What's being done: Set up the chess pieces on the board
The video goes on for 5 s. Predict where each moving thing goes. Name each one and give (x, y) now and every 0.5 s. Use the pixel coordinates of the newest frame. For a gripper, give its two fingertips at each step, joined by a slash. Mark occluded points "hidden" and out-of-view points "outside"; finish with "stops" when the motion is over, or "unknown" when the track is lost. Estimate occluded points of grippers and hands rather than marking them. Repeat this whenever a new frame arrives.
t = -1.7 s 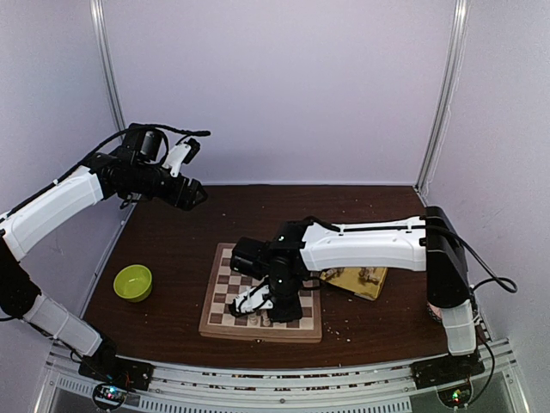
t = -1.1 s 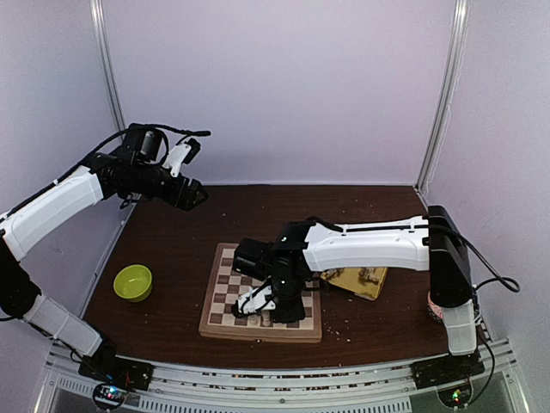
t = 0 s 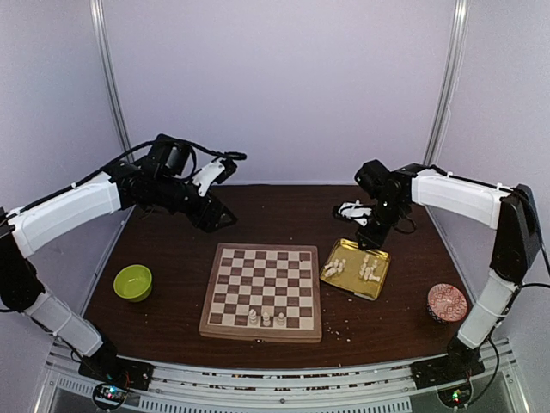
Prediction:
white chess pawn: (375, 264) (375, 264) (375, 264) (375, 264) (375, 264) (375, 262) (376, 259) (345, 267) (314, 304) (303, 305) (307, 309)
robot's left gripper: (221, 206)/(236, 221) (244, 240)/(256, 257) (246, 240)/(258, 257) (245, 242)/(257, 259) (245, 242)/(257, 260) (246, 244)/(258, 261) (246, 244)/(258, 262) (232, 223)/(247, 235) (214, 204)/(232, 212) stops
robot's right gripper: (360, 249)/(363, 242) (372, 253)/(376, 248) (373, 257)/(378, 252) (372, 261)/(377, 256) (374, 266)/(377, 263) (379, 266)/(381, 264) (378, 257)/(380, 256) (341, 270)/(341, 267) (315, 300)/(315, 297) (308, 306)/(308, 303) (308, 309)/(308, 306)

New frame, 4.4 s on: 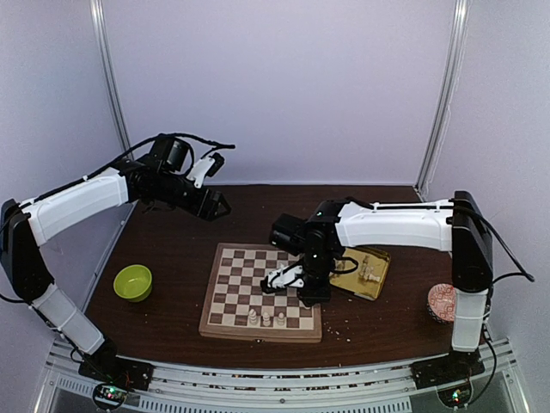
white chess pawn: (366, 259) (366, 259) (366, 259) (366, 259) (366, 259) (366, 259) (366, 259) (366, 259) (365, 259) (346, 262) (326, 266)
robot's right gripper: (308, 305)/(308, 302) (308, 308)/(308, 305) (306, 310)/(306, 307) (305, 311)/(305, 307) (307, 310)/(307, 304) (354, 251)/(357, 246) (365, 255)/(368, 250) (365, 260)/(369, 256) (366, 259)/(368, 256) (366, 253)/(368, 252) (354, 239)/(356, 238)

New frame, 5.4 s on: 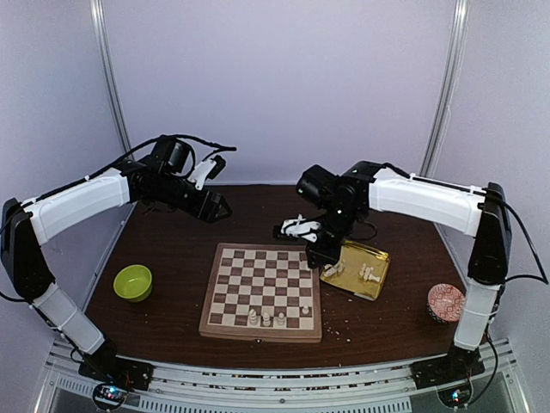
white chess pawn: (310, 268) hidden hidden hidden hidden (293, 309) stops
robot's left gripper: (212, 206)/(231, 214) (212, 206)/(230, 214) (211, 208)/(229, 215) (211, 208)/(229, 215) (211, 208)/(229, 215) (212, 208)/(230, 216) (220, 208)/(237, 217) (224, 213)/(240, 222) (225, 215)/(242, 224) stops
robot's right gripper: (312, 266)/(313, 263) (298, 303)/(298, 300) (295, 307)/(295, 304) (295, 309)/(296, 306) (294, 309)/(294, 306) (295, 306)/(296, 299) (353, 258)/(356, 252) (370, 257)/(373, 252) (371, 264)/(374, 259) (370, 267)/(374, 262) (370, 272)/(373, 268)

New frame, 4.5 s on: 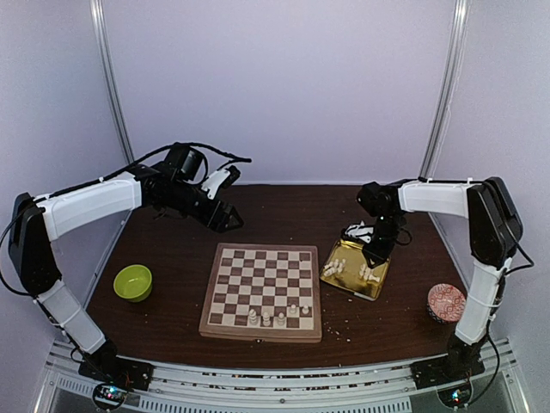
white chess pawn: (369, 271) (369, 271) (368, 271) (367, 270) (364, 266) (323, 262) (295, 286) (281, 307) stops
robot's left gripper: (226, 216)/(243, 225) (227, 216)/(243, 226) (228, 217)/(244, 227) (229, 218)/(245, 228) (229, 218)/(245, 228) (222, 216)/(239, 226) (217, 208)/(235, 220) stops
robot's right gripper: (371, 267)/(374, 262) (370, 272)/(373, 267) (370, 273)/(372, 271) (368, 269)/(370, 267) (371, 263)/(372, 261) (337, 242)/(338, 239) (294, 289)/(294, 285) (283, 307)/(282, 304) stops

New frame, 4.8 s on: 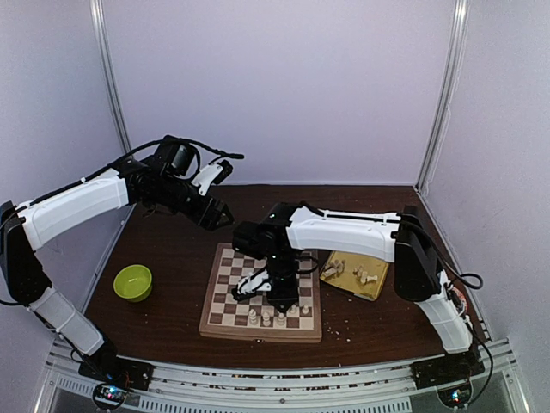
white chess piece: (360, 271) (360, 271) (360, 271) (360, 271) (360, 271) (360, 271) (359, 270) (357, 265) (354, 260) (341, 260) (311, 275)
robot's left gripper: (215, 210)/(233, 222) (215, 210)/(233, 221) (213, 206)/(231, 218) (232, 217)/(248, 231) (258, 239)/(272, 256) (280, 243)/(294, 260) (287, 243)/(302, 260) (294, 244)/(309, 261) (304, 246)/(318, 261) (262, 194)/(278, 205) (214, 171)/(232, 175)
robot's right gripper: (283, 311)/(283, 305) (283, 312)/(283, 304) (297, 284)/(297, 275) (366, 269)/(369, 262) (368, 267)/(372, 262) (363, 268)/(367, 263) (361, 269)/(363, 267) (359, 258)/(361, 257) (357, 256)/(358, 254) (348, 262)/(348, 261) (313, 269)/(313, 267)

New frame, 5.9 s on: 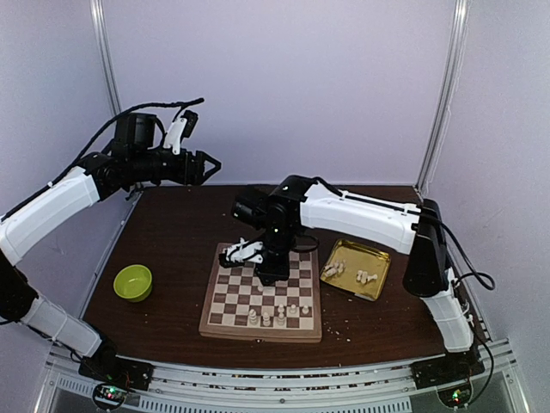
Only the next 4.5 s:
white chess piece: (261, 286) (267, 292) (266, 293) (266, 293) (266, 293) (266, 293) (266, 293) (266, 293) (258, 294) (235, 303)
robot's left gripper: (200, 162)/(220, 166) (200, 162)/(219, 166) (206, 169)/(225, 174) (240, 215)/(254, 231) (259, 267)/(267, 283) (264, 281)/(270, 296) (265, 283)/(270, 295) (264, 288)/(266, 293) (257, 285)/(258, 288) (231, 298)/(232, 300)
robot's right gripper: (266, 283)/(266, 281) (271, 288)/(272, 283) (294, 273)/(295, 266) (373, 210)/(382, 199) (379, 207)/(388, 197) (376, 214)/(384, 203) (375, 216)/(383, 204) (374, 220)/(382, 208) stops

